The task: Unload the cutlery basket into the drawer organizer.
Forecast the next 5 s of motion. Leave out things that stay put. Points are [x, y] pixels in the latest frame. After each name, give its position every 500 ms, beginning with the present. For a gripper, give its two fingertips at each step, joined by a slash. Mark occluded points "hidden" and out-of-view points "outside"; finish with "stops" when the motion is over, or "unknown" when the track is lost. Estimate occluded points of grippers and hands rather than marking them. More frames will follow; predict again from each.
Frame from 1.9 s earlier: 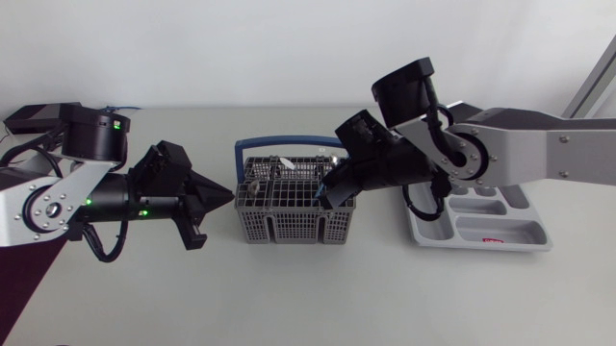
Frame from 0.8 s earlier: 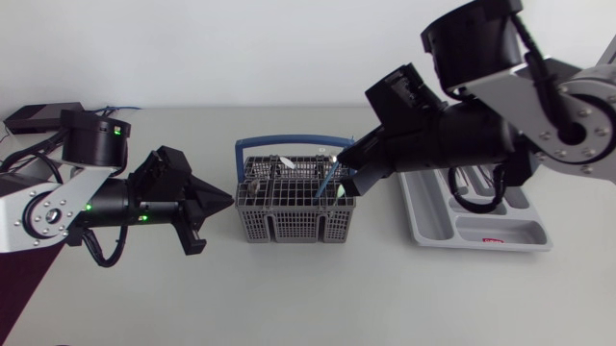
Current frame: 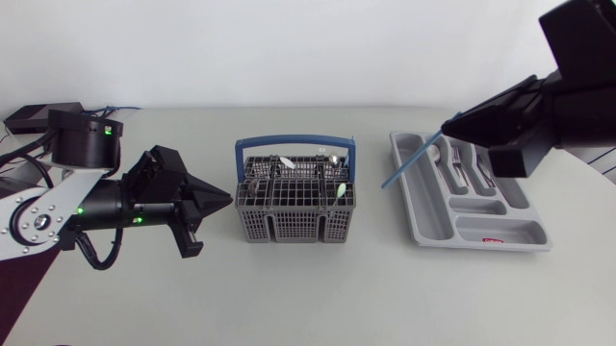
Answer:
blue stick utensil: [421, 150] [463, 161] [453, 178] [444, 193] [437, 196] [430, 200] [424, 203] stops
robot's left gripper: [231, 204]/[236, 214] [230, 201]/[235, 212] [230, 205]/[235, 215] [229, 207]/[234, 218] [229, 208]/[234, 219] [228, 209]/[232, 220] [244, 216]/[248, 227] [317, 192]/[323, 201] [332, 189]/[345, 199] [334, 190]/[348, 201] [340, 194]/[352, 203]
robot's right gripper: [444, 132]/[444, 132] [480, 144]/[480, 144] [472, 158]/[472, 158] [453, 174]/[453, 174] [442, 166]/[442, 166] [426, 162]/[427, 162] [423, 151]/[443, 145] [424, 176]/[448, 166] [421, 183]/[444, 173] [419, 194]/[442, 184] [417, 200]/[441, 190]

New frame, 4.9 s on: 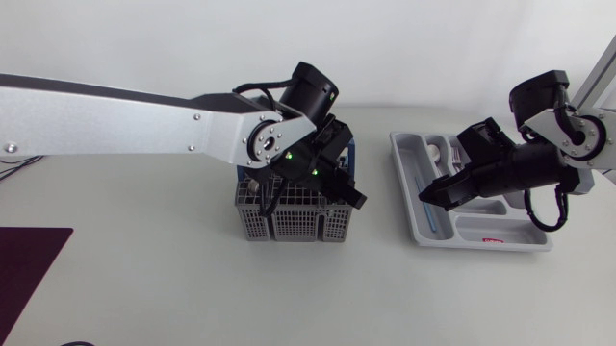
light green plastic spoon: hidden hidden hidden hidden hidden [345, 184] [352, 212] [359, 231] [366, 251] [372, 267] [387, 259]
robot's left gripper: [339, 192]/[352, 201] [342, 197]/[350, 203] [340, 200]/[347, 206] [341, 192]/[348, 197] [342, 173]/[350, 178] [342, 171]/[350, 177] [349, 219]/[353, 229] [361, 250]/[364, 261] [367, 261]/[369, 273] [367, 263]/[369, 275] [352, 207]/[362, 239]
robot's right gripper: [417, 200]/[441, 190] [417, 204]/[440, 194] [417, 206]/[441, 196] [419, 206]/[443, 195] [419, 204]/[443, 191] [406, 209]/[426, 183] [381, 253]/[390, 212] [374, 272]/[377, 240] [367, 276]/[368, 255] [365, 272]/[365, 270] [376, 268]/[376, 268]

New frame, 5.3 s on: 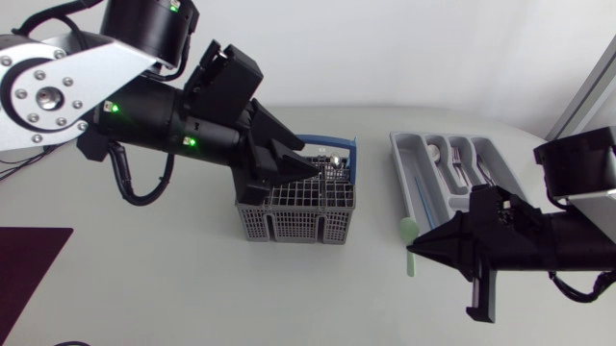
light green plastic spoon: [410, 246] [469, 224] [483, 231] [497, 238] stops
robot's left gripper: [302, 155]/[320, 191] [278, 173]/[292, 211] [272, 172]/[286, 211] [263, 170]/[276, 209] [240, 178]/[254, 215] [225, 189]/[241, 223] [223, 182]/[240, 216] [219, 184]/[235, 215] [220, 194]/[233, 224] stops
robot's right gripper: [408, 249]/[408, 249] [467, 225]/[467, 225] [490, 225]/[490, 225] [493, 239]/[500, 219] [429, 239]/[444, 201] [330, 217]/[353, 185] [268, 203]/[298, 185] [241, 194]/[272, 181] [241, 188]/[261, 181] [248, 185]/[253, 184] [248, 182]/[249, 182]

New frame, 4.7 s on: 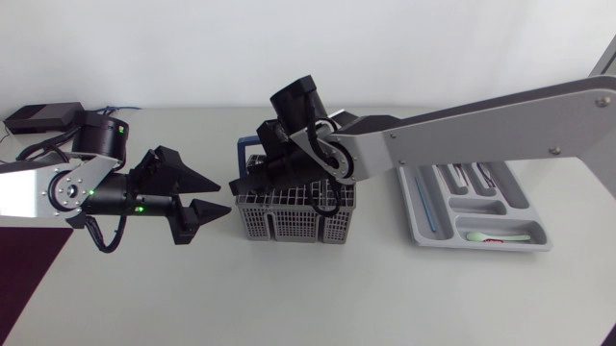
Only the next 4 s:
small metal spoon: hidden [257, 185] [255, 166] [325, 144] [401, 160] [449, 197] [497, 234] stops
robot's left gripper: [221, 194]/[234, 224] [221, 194]/[234, 224] [221, 195]/[234, 224] [219, 194]/[232, 224] [223, 196]/[235, 228] [225, 196]/[237, 229] [227, 197]/[239, 231] [244, 187]/[258, 219] [258, 188]/[274, 214]
robot's right gripper: [248, 185]/[250, 184] [244, 176]/[245, 176] [233, 147]/[234, 146] [306, 101]/[307, 101] [457, 162]/[457, 162] [487, 213]/[487, 213] [475, 224]/[487, 221] [397, 191]/[414, 182] [329, 192]/[343, 188]

